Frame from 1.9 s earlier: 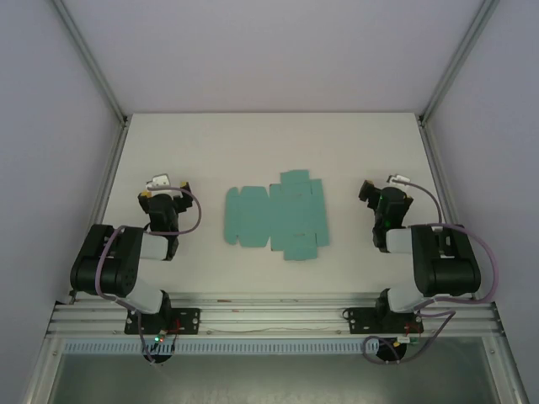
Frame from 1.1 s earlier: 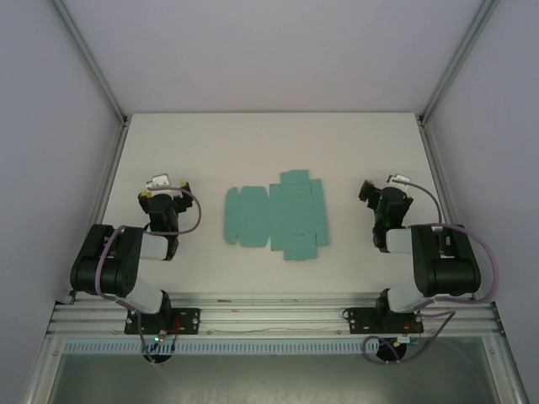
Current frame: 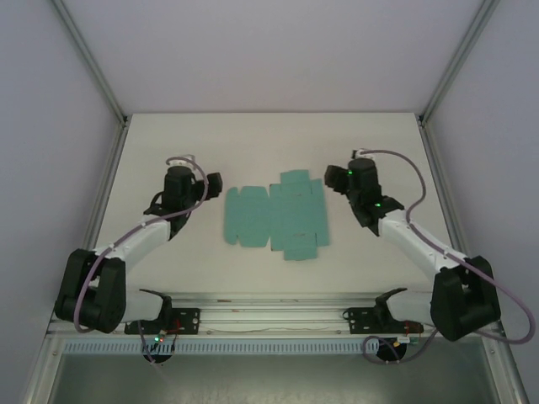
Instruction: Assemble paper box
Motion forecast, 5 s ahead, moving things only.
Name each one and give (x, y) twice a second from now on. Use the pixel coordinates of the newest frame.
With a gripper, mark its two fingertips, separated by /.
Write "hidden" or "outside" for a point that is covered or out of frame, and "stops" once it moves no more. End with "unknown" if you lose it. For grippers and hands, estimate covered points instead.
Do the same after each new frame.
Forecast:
teal paper box: (279, 215) (280, 216) (280, 215) (279, 211) (275, 189) (274, 166) (274, 166) (273, 173) (271, 189) (269, 205) (267, 217)
robot's left gripper: (188, 178)/(217, 175) (209, 198)/(235, 196) (223, 206)/(245, 204) (239, 203)/(244, 203) (240, 190)/(240, 190) (229, 167)/(229, 167) (226, 168)/(226, 168) (225, 169)/(225, 169) (192, 192)/(216, 182) (205, 198)/(228, 190) (224, 185)/(244, 178)
robot's right gripper: (325, 172)/(346, 171) (301, 209)/(312, 209) (302, 208)/(311, 209) (302, 206)/(310, 207) (307, 197)/(324, 198) (322, 182)/(340, 180) (319, 182)/(321, 180) (319, 184)/(319, 184) (316, 197)/(316, 197) (298, 199)/(298, 199) (288, 196)/(288, 196)

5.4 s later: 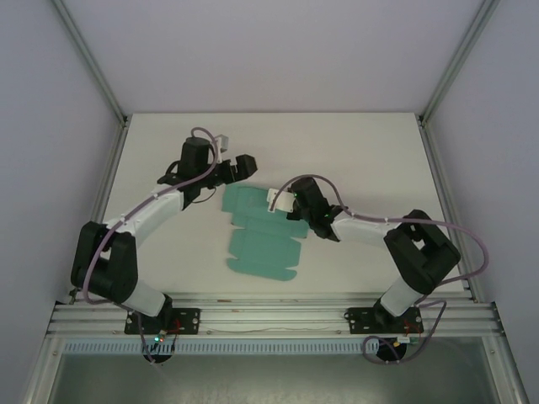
robot's left gripper: (237, 170)/(258, 165) (245, 183)/(261, 179) (254, 187)/(263, 184) (260, 183)/(265, 181) (233, 186)/(255, 181) (193, 215)/(218, 207) (202, 214)/(226, 209) (220, 214)/(241, 215) (236, 212)/(245, 213) (239, 208)/(241, 208) (206, 195)/(232, 194)

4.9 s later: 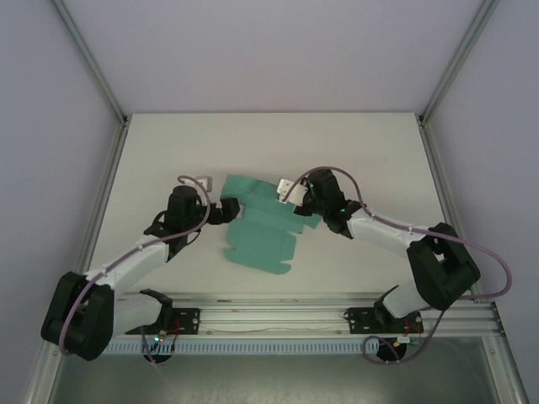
teal paper box: (265, 221) (271, 208) (270, 203) (274, 203) (275, 204) (274, 205) (273, 205) (271, 208) (269, 217) (271, 227) (272, 228)
robot's left gripper: (213, 200)/(238, 201) (180, 186)/(207, 177) (193, 179)/(218, 171) (221, 185)/(237, 184) (234, 190)/(248, 192) (244, 189)/(255, 193) (248, 184)/(255, 186) (254, 183)/(255, 183) (252, 189)/(253, 190) (260, 199)/(261, 199) (262, 200)/(263, 200)
robot's right gripper: (284, 191)/(284, 191) (274, 177)/(273, 177) (270, 175)/(270, 175) (272, 176)/(272, 176) (273, 176)/(273, 176) (274, 178)/(274, 178) (274, 178)/(274, 178) (276, 181)/(275, 178) (277, 199)/(287, 169) (270, 177)/(289, 164) (266, 201)/(280, 190)

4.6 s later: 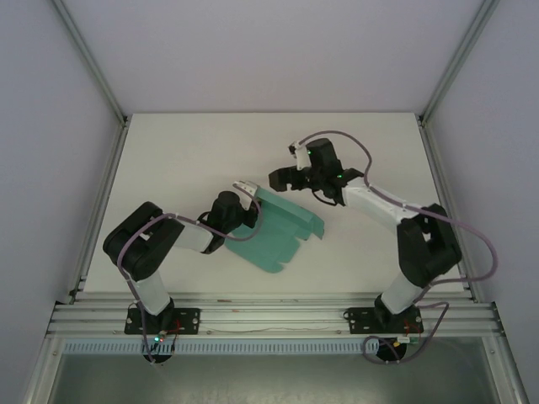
teal paper box: (271, 228) (272, 228) (272, 228) (272, 227) (267, 221) (262, 215) (262, 211) (263, 208) stops
robot's left gripper: (261, 199)/(262, 200) (262, 200)/(263, 201) (259, 199)/(264, 201) (261, 196)/(262, 197) (248, 193)/(249, 193) (241, 196)/(242, 196) (240, 197)/(241, 197) (238, 194)/(240, 194) stops
robot's right gripper: (267, 183)/(284, 172) (267, 202)/(280, 191) (267, 205)/(278, 193) (266, 203)/(277, 191) (287, 186)/(312, 172) (292, 193)/(318, 180) (275, 194)/(300, 180) (286, 192)/(315, 183) (305, 210)/(333, 205) (289, 198)/(316, 191) (279, 195)/(307, 187)

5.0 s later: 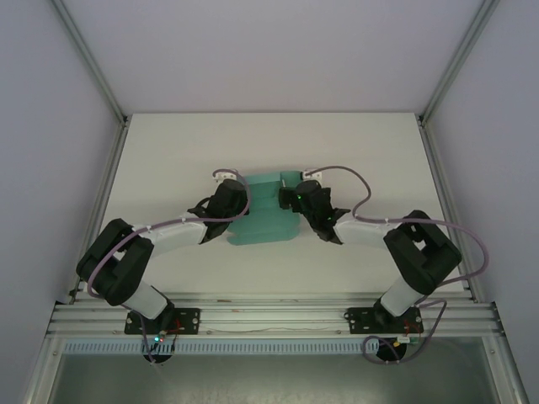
teal paper box: (265, 206) (265, 209) (265, 213) (263, 213) (264, 210) (268, 203) (275, 198) (273, 201) (267, 208) (264, 227) (267, 232)
robot's left gripper: (241, 193)/(242, 193) (242, 193)/(243, 193) (247, 193)/(249, 193) (249, 193)/(250, 193) (247, 191)/(248, 191) (246, 189)/(247, 189) (250, 188)/(251, 188) (249, 189)/(250, 189) (248, 190)/(249, 190) (263, 201)/(263, 202) (270, 219)/(271, 220)
robot's right gripper: (279, 195)/(307, 187) (303, 195)/(331, 185) (315, 203)/(328, 192) (299, 214)/(304, 200) (278, 207)/(286, 196) (282, 185)/(285, 182) (287, 174)/(288, 174) (284, 179)/(295, 174) (277, 191)/(303, 174) (326, 186)/(358, 184) (333, 204)/(365, 204)

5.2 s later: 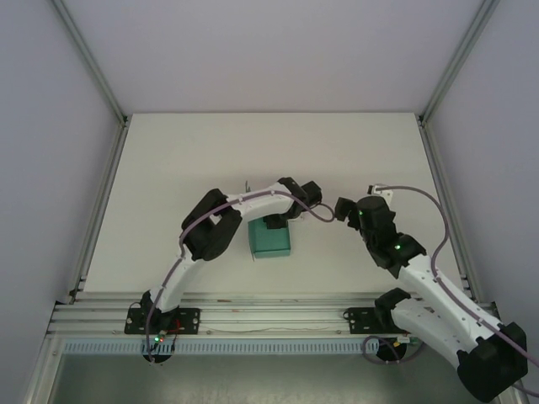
teal paper box: (269, 228) (269, 227) (269, 226) (269, 226) (269, 226) (266, 222) (261, 214) (256, 206) (252, 197) (251, 189) (251, 187)
robot's left gripper: (268, 215)/(268, 216) (268, 205)/(268, 215) (275, 186)/(279, 216) (260, 149)/(283, 172) (191, 177)/(221, 173) (192, 211)/(218, 203) (193, 211)/(219, 203) (193, 211)/(219, 204) (192, 209)/(218, 202) (186, 207)/(213, 200) (181, 209)/(208, 201)
robot's right gripper: (336, 205)/(367, 205) (336, 205)/(367, 205) (336, 208)/(367, 206) (323, 211)/(351, 203) (283, 201)/(291, 184) (268, 210)/(269, 194) (267, 211)/(268, 206) (265, 205)/(265, 203) (267, 201)/(267, 200) (273, 198)/(273, 197) (274, 198)/(274, 197)

